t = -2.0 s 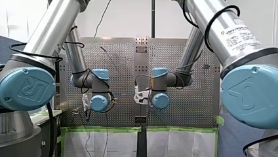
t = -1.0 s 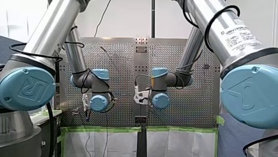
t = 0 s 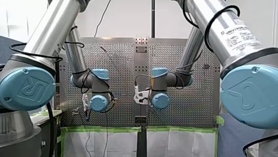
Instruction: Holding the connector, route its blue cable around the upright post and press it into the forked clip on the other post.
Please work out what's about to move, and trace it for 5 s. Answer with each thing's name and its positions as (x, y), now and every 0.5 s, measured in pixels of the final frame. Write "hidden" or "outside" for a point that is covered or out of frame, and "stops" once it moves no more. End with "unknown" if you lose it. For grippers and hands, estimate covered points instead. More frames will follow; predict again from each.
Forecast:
blue cable with connector: (107, 124) (107, 124) (107, 124) (107, 124) (107, 125) (107, 126) (107, 126) (107, 125) (109, 120) (110, 116) (106, 109)
robot's left gripper: (109, 96) (109, 96) (109, 96) (109, 96) (109, 98) (109, 98) (109, 98) (109, 98) (116, 90) (113, 82) (111, 68)
robot's right gripper: (149, 93) (149, 93) (149, 93) (149, 93) (149, 94) (149, 100) (149, 100) (149, 100) (145, 87) (146, 77) (143, 59)

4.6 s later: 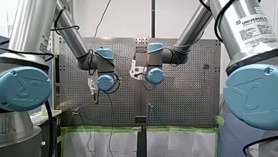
blue cable with connector: (110, 115) (105, 108) (100, 100) (97, 97) (94, 95) (92, 92) (90, 92) (89, 95) (91, 98) (94, 100) (96, 101)
robot's left gripper: (113, 80) (110, 66) (103, 53) (94, 39) (90, 35) (92, 35) (88, 38) (89, 44) (93, 54) (94, 56) (98, 63)
robot's right gripper: (145, 74) (143, 55) (141, 50) (138, 48) (134, 48) (134, 41) (133, 39) (132, 47) (133, 54) (134, 63) (137, 70)

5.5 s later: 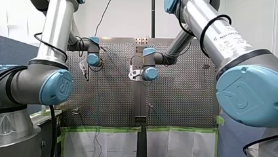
blue cable with connector: (98, 101) (99, 99) (101, 96) (103, 94) (108, 91) (111, 91) (113, 92) (117, 93) (119, 95) stops
robot's right gripper: (140, 76) (146, 81) (151, 89) (159, 108) (167, 123) (169, 124) (172, 132) (174, 143) (176, 155) outside outside

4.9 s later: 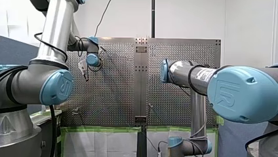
blue cable with connector: (119, 96) (116, 96) (115, 96) (113, 95) (111, 93) (111, 92) stops
robot's left gripper: (97, 64) (97, 64) (97, 64) (98, 64) (98, 64) (98, 64) (98, 65) (93, 62) (81, 62) (82, 46) (84, 26)
robot's right gripper: outside (177, 154) (176, 146) (173, 133) (171, 116) (173, 103) stops

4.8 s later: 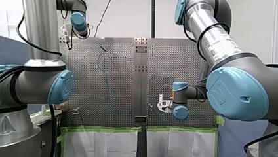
robot's left gripper: (83, 34) (88, 20) (95, 31) (94, 34) (92, 35) (89, 36) (91, 38) (95, 45) (102, 58) (109, 59) (105, 55)

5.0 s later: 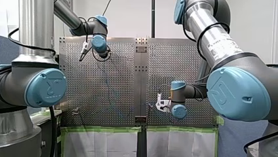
robot's left gripper: (105, 55) (105, 54) (103, 51) (106, 53) (105, 56) (105, 57) (105, 55) (106, 56) (104, 55) (106, 62) (107, 68)

